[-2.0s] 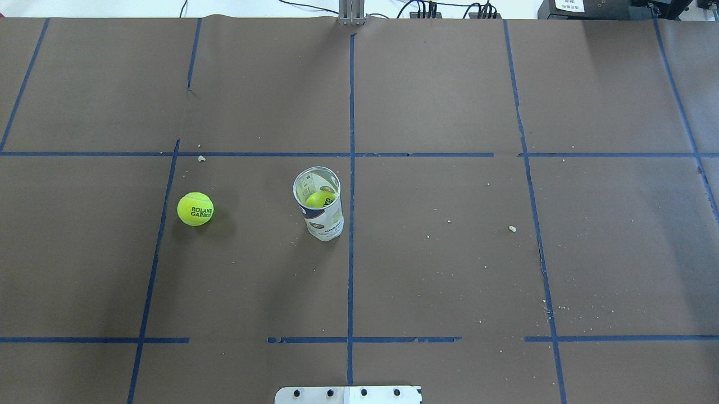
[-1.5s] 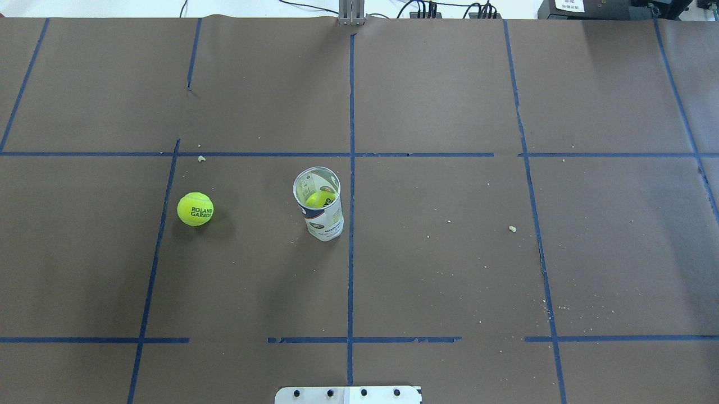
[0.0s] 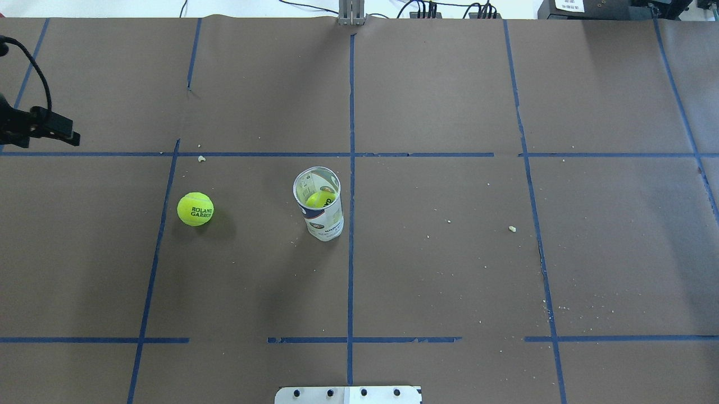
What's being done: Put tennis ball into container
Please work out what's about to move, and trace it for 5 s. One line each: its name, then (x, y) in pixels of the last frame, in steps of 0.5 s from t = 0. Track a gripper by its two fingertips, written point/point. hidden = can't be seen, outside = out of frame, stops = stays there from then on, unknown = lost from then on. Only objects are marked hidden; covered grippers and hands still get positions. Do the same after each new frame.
yellow tennis ball: (195, 209) (195, 209) (195, 209) (195, 209) (195, 209) (195, 209) (196, 208) (195, 203) (182, 176) (198, 148) (241, 147)
robot's left gripper: (29, 142)/(76, 141) (113, 174)/(156, 169) (164, 193)/(206, 188) (174, 209)/(215, 205) (176, 217)/(217, 214) (180, 216)/(220, 212) (182, 216)/(220, 213) (183, 207)/(211, 205) (161, 173)/(195, 171) (180, 156)/(218, 150) (237, 155)/(275, 144)

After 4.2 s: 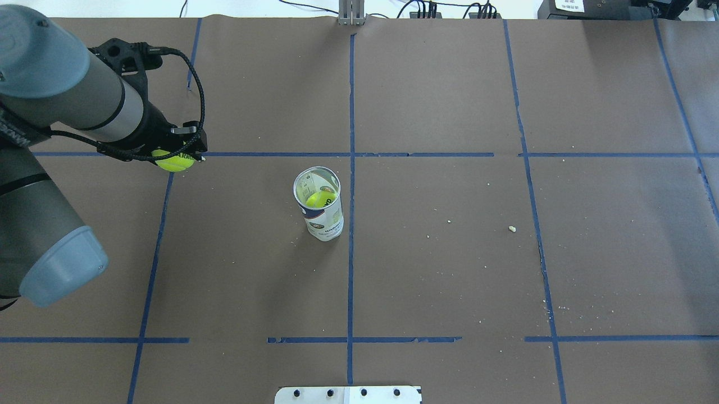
yellow tennis ball: (174, 153) (217, 144) (260, 150) (302, 157) (310, 171) (314, 185) (318, 193) stops
robot's left gripper: (163, 160)/(199, 156) (202, 155)/(240, 146) (264, 160)/(301, 148) (288, 173)/(324, 161) (294, 182)/(329, 172) (289, 183)/(335, 169) (281, 182)/(334, 168) (215, 149)/(269, 147) (81, 97)/(132, 109) outside outside

